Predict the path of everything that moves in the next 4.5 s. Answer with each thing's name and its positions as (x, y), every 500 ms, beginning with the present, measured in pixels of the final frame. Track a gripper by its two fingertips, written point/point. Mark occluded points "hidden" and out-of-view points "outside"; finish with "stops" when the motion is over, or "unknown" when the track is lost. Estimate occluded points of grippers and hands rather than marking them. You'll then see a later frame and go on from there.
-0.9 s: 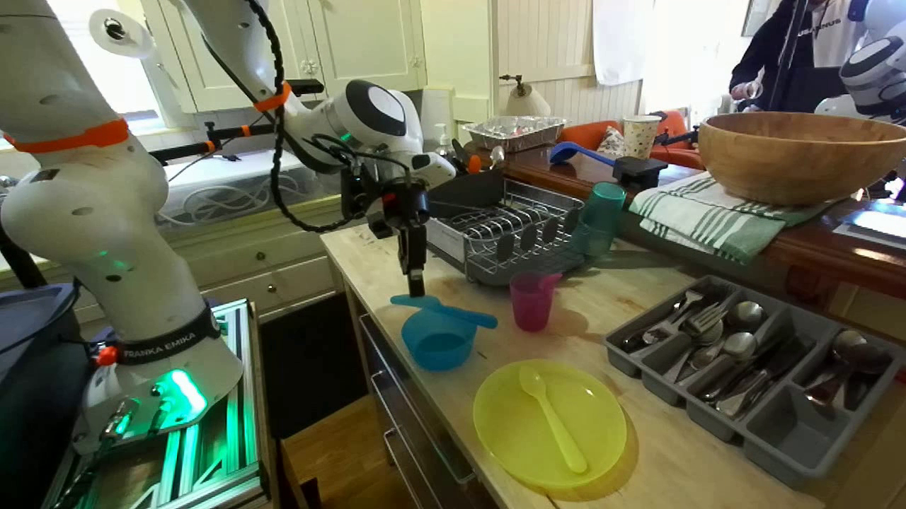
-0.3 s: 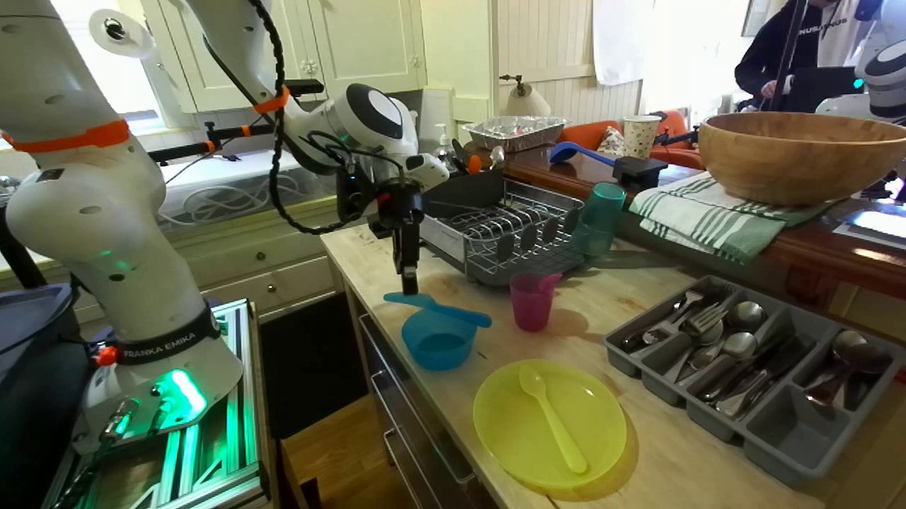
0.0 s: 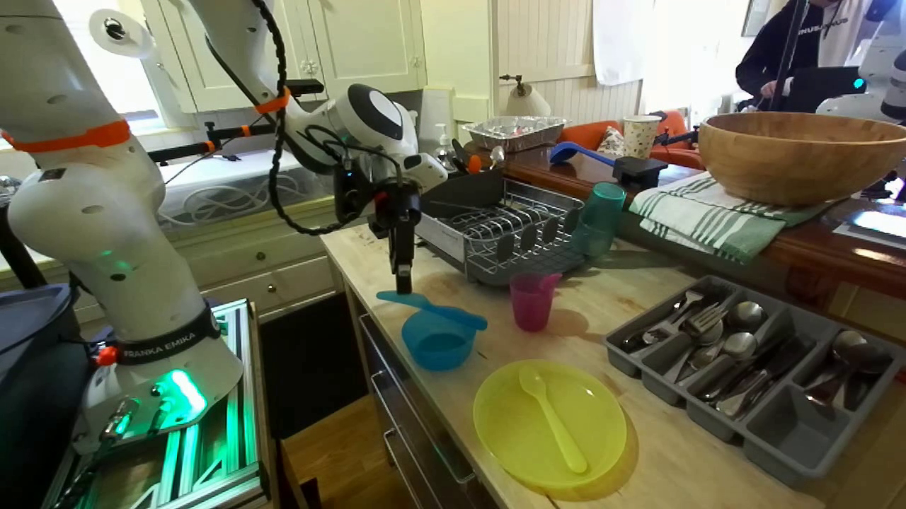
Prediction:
blue plastic knife: (432, 308) (426, 311) (429, 318) (432, 335) stops
gripper: (407, 292)/(407, 292) (402, 293)/(401, 293) (403, 293)/(402, 297) (416, 277)/(409, 295) (432, 255)/(424, 281) (457, 249)/(448, 265) (476, 251)/(467, 253) (478, 250)/(472, 244) (486, 241)/(483, 234) (487, 239)/(485, 232)

